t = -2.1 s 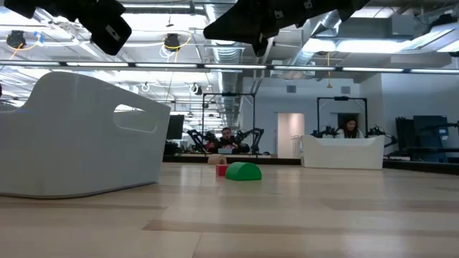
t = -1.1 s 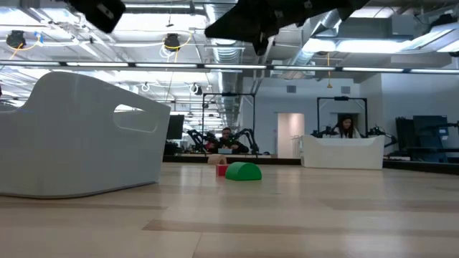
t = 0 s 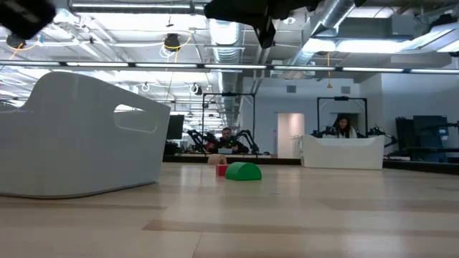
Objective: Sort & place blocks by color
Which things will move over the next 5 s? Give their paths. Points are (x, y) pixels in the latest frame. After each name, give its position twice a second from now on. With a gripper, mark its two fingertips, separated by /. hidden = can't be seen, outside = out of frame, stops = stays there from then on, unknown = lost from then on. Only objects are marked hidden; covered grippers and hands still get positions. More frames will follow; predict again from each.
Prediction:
robot's right gripper: (208, 8)/(208, 9) (208, 2)/(208, 3) outside outside outside outside outside outside outside outside outside

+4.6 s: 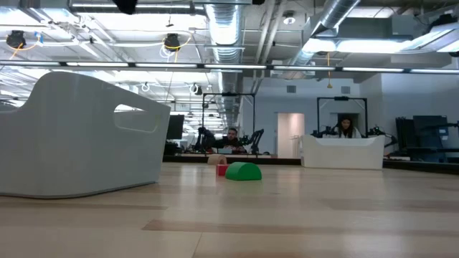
plain wooden plank block: hidden hidden (205, 9) (235, 37) (285, 85) (321, 123) (329, 134) hidden hidden hidden hidden
robot's left gripper: outside outside outside (210, 36)/(206, 21) (204, 59)/(204, 49) (191, 66)/(191, 58) (187, 64)/(188, 56) (187, 67)/(188, 56) (194, 40)/(187, 26) (193, 34)/(177, 15) (183, 7)/outside
robot's right gripper: outside outside outside (227, 4)/(230, 6) (271, 74)/(274, 73) (301, 117)/(304, 116) (317, 134)/(321, 132) (313, 117)/(327, 113) (319, 45)/(326, 61) (407, 76)/(412, 103) outside

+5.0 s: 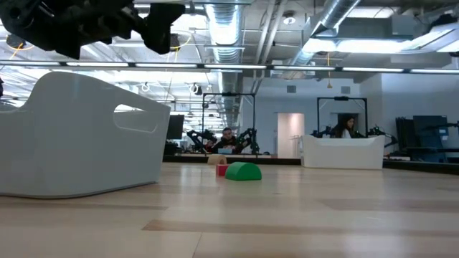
red cube block: hidden hidden hidden hidden (338, 55) (189, 28) hidden hidden hidden hidden hidden
robot's left gripper: (183, 7)/outside outside (182, 7)/outside (182, 10)/outside outside outside (157, 18)/outside (164, 39)/(149, 16) (204, 82)/(196, 68) (233, 140)/(229, 135) (242, 138)/(242, 135)
robot's right gripper: outside outside outside outside (288, 39)/(296, 57) (162, 31)/(169, 50) (77, 51)/(93, 79) (152, 20)/(170, 37) (233, 4)/(247, 15) (265, 5)/(278, 14) outside/(282, 8)

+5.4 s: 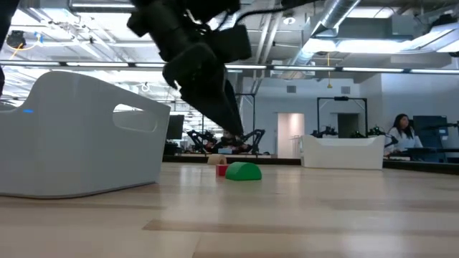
green half-round block: (243, 171) (243, 171) (243, 171) (242, 172) (241, 117) (194, 89) hidden hidden hidden hidden hidden
robot's left gripper: (239, 132)/(235, 132) (247, 160)/(241, 165) (246, 176)/(248, 181) (247, 177)/(248, 180) (259, 137)/(258, 137) (203, 83)/(204, 82) (143, 107)/(147, 108) (139, 135)/(144, 136) (159, 112)/(165, 109) (194, 59)/(193, 49) (212, 84)/(207, 68)
robot's right gripper: outside/(283, 3) outside outside outside outside outside outside outside outside outside outside

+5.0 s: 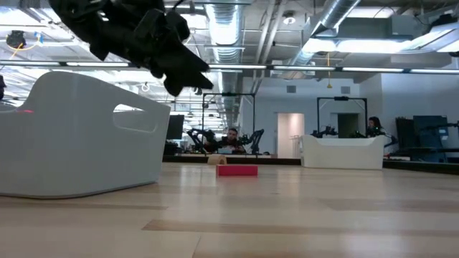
long red block: (237, 171) (237, 171) (237, 171) (228, 153) (192, 82) hidden hidden hidden hidden hidden hidden
robot's left gripper: (212, 84)/(207, 68) (236, 136)/(232, 131) (230, 171)/(233, 175) (230, 161)/(229, 163) (165, 75)/(158, 72) (56, 66)/(18, 51) (128, 40)/(85, 22) outside outside outside outside
robot's right gripper: outside outside outside outside outside outside outside outside/(288, 4) (422, 87)/(458, 102) outside outside

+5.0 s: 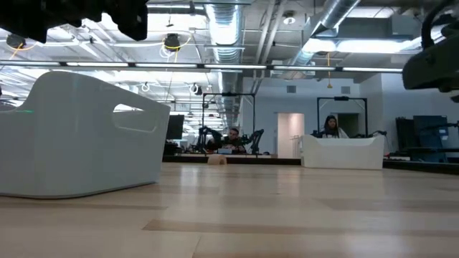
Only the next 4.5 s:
flat green block: hidden hidden hidden hidden (414, 174) (224, 77) (185, 42) (179, 34) hidden hidden
robot's left gripper: outside outside outside outside outside (170, 29)/(167, 15) (171, 55)/(171, 36) (187, 44)/(180, 20) (185, 40)/(184, 35) (134, 119)/(137, 119)
robot's right gripper: outside outside outside outside (395, 174)/(407, 174) (211, 77)/(216, 80) (184, 45)/(187, 49) (176, 31)/(179, 36) (178, 38)/(185, 49) (184, 55)/(193, 68)

